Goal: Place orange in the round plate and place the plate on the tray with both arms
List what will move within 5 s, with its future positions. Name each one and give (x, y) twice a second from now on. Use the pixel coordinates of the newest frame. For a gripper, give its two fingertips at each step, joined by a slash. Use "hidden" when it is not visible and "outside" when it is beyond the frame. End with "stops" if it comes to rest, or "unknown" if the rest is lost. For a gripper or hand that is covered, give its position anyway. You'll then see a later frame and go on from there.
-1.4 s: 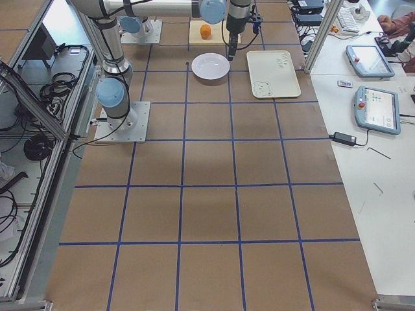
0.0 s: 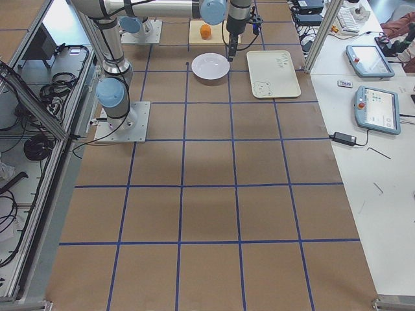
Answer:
orange: (206, 31) (206, 31) (206, 31) (206, 31) (206, 31) (206, 31) (206, 33) (206, 35) (208, 44) (210, 59) (211, 63)
robot's left gripper: outside outside outside outside (204, 9)/(205, 17) (202, 20)/(202, 30) (206, 27)/(206, 35) (206, 30)/(206, 36) (208, 42)/(211, 48) (209, 58)/(213, 65) (211, 50)/(216, 58)

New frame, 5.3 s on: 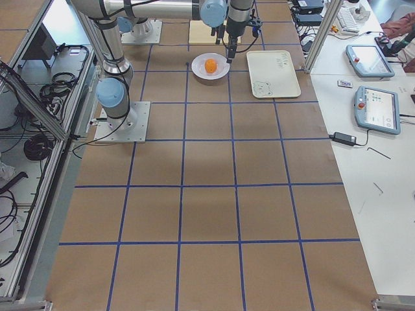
white round plate: (211, 66) (211, 66) (211, 66) (211, 66) (211, 66) (211, 66) (211, 66) (211, 66) (219, 57) (229, 47) (241, 44)
robot's left gripper: (212, 32)/(216, 40) (208, 7)/(212, 14) outside/(216, 2) outside stops
robot's right gripper: (230, 51)/(229, 64) (228, 64)/(226, 79) (226, 68)/(225, 84) (224, 66)/(224, 81) (222, 65)/(222, 80) (221, 68)/(222, 80) (221, 72)/(221, 77) (220, 72)/(220, 76) (225, 65)/(225, 66) (233, 51)/(234, 52) (260, 50)/(261, 51)

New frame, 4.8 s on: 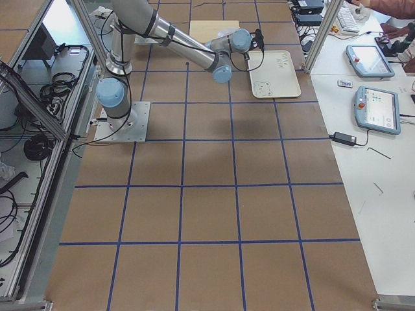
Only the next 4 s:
white round plate: (234, 41) (249, 49) (265, 58) (271, 64) (270, 67) stops
robot's right gripper: (247, 49)/(247, 50) (273, 54)/(274, 55) (282, 66)/(282, 68) (281, 72)/(281, 73) (281, 73)/(282, 78) (284, 64)/(286, 79) (268, 61)/(269, 76) (246, 52)/(246, 66) (237, 46)/(237, 59)

